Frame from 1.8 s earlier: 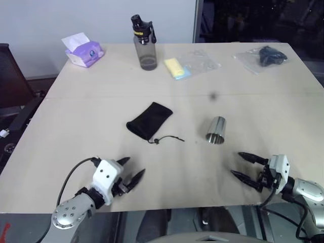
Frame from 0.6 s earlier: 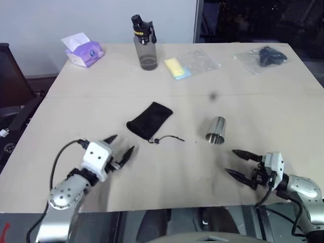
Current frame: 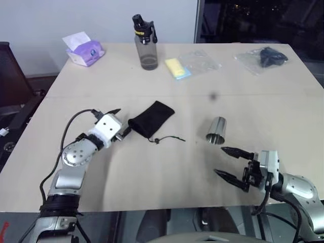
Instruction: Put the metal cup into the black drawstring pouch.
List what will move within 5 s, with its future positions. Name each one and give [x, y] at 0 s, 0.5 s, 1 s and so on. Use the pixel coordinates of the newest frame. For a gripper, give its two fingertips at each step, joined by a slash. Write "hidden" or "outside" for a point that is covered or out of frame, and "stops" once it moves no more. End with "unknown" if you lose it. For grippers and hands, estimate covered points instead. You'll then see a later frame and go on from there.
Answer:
black drawstring pouch: [152, 119] [152, 119] [160, 119] [170, 117] [182, 118] [184, 118] [173, 109] [166, 103] [166, 94] [175, 88] [179, 91]
metal cup: [216, 130] [216, 130] [222, 129] [206, 129] [189, 139] [178, 144] [180, 126] [184, 113] [179, 101] hidden hidden
left gripper: [121, 109]/[133, 126] [131, 119]/[133, 121] [143, 116]/[145, 118] [156, 114]/[158, 116] [168, 113]/[169, 116] [169, 112]/[170, 115] [169, 112]/[170, 114] [174, 112]/[175, 115] [178, 110]/[179, 112] [182, 108]/[183, 110] [184, 109]/[185, 111]
right gripper: [221, 148]/[214, 170] [224, 143]/[213, 161] [229, 132]/[223, 141] [214, 126]/[211, 132] [197, 132]/[195, 138] [186, 135]/[184, 141] [186, 120]/[183, 126] [189, 109]/[185, 114] [185, 99]/[181, 104] [188, 92]/[184, 96] [185, 92]/[182, 95]

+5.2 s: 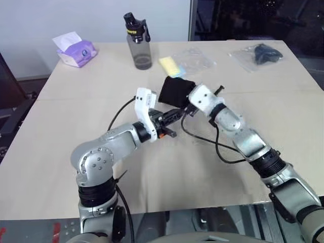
black drawstring pouch: [178, 93] [170, 97] [182, 106] [184, 108] [184, 108] [183, 109] [208, 99] [194, 106] [193, 104] [189, 104] [188, 104]
left gripper: [183, 110]/[184, 112] [181, 102]/[182, 105] [182, 101]/[183, 103] [181, 100]/[182, 103] [179, 101]/[180, 104] [180, 103]/[181, 106] [165, 89]/[182, 100] [179, 56]/[198, 69] [177, 64]/[192, 79] [182, 66]/[191, 75] [186, 68]/[190, 72]
right gripper: [182, 91]/[179, 95] [178, 92]/[173, 106] [203, 95]/[190, 104] [208, 97]/[197, 104] [206, 100]/[200, 104] [205, 101]/[205, 103] [206, 33]/[205, 36] [183, 45]/[181, 49] [177, 44]/[175, 49] [175, 44]/[172, 48] [172, 44]/[170, 48]

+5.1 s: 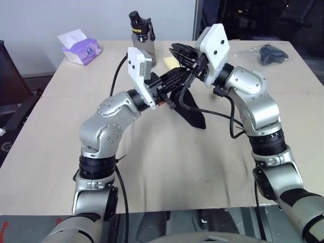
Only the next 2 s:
black drawstring pouch: [188, 104] [181, 100] [235, 87] [221, 107] [210, 129]
left gripper: [187, 68]/[189, 71] [180, 76]/[185, 79] [169, 74]/[182, 81] [149, 100]/[163, 106] [132, 132]/[145, 139]
right gripper: [172, 44]/[169, 49] [214, 0]/[212, 1] [226, 6]/[224, 10] [230, 65]/[226, 72] [239, 125]/[233, 135]

